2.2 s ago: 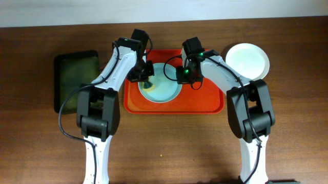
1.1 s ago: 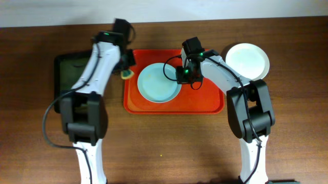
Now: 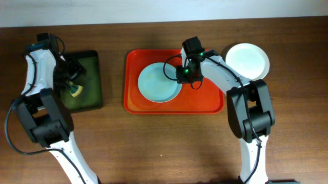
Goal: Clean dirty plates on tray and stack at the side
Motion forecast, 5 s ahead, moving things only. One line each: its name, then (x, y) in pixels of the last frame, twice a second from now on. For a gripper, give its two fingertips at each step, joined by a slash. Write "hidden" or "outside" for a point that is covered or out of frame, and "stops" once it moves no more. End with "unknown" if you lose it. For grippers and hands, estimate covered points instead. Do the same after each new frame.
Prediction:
light blue plate: (159, 82) (161, 66) (165, 56) (181, 56) (204, 54) (227, 51) (243, 52) (249, 56) (248, 60) stops
robot's left gripper: (72, 87)/(85, 76) (60, 78)/(77, 60) stops
robot's right gripper: (181, 80)/(181, 80) (176, 57)/(176, 57) (162, 47)/(162, 47) (165, 46)/(165, 46) (167, 53)/(167, 52) (226, 37)/(226, 37) (274, 56)/(274, 56) (270, 61)/(275, 64) (265, 54)/(290, 65) (220, 100)/(245, 100) (217, 109)/(242, 110)

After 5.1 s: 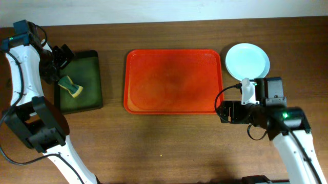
robot's left gripper: (60, 78)/(77, 60) (60, 78)/(77, 60) (60, 78)/(77, 60) (60, 78)/(77, 60) (60, 78)/(77, 60) (60, 78)/(77, 60) (59, 81)/(78, 65) (71, 81)/(95, 71) (84, 113)/(112, 115) (87, 112)/(117, 118) (83, 116)/(112, 116)
robot's right gripper: (216, 107)/(240, 107) (216, 114)/(240, 108) (216, 115)/(241, 107) (221, 113)/(247, 107) stops

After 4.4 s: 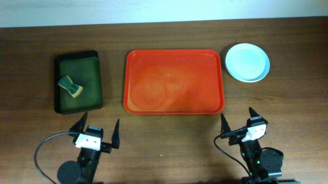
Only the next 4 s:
robot's left gripper: (87, 113)/(117, 119) (83, 114)/(111, 115) (80, 118)/(109, 116) (76, 120)/(104, 116) stops

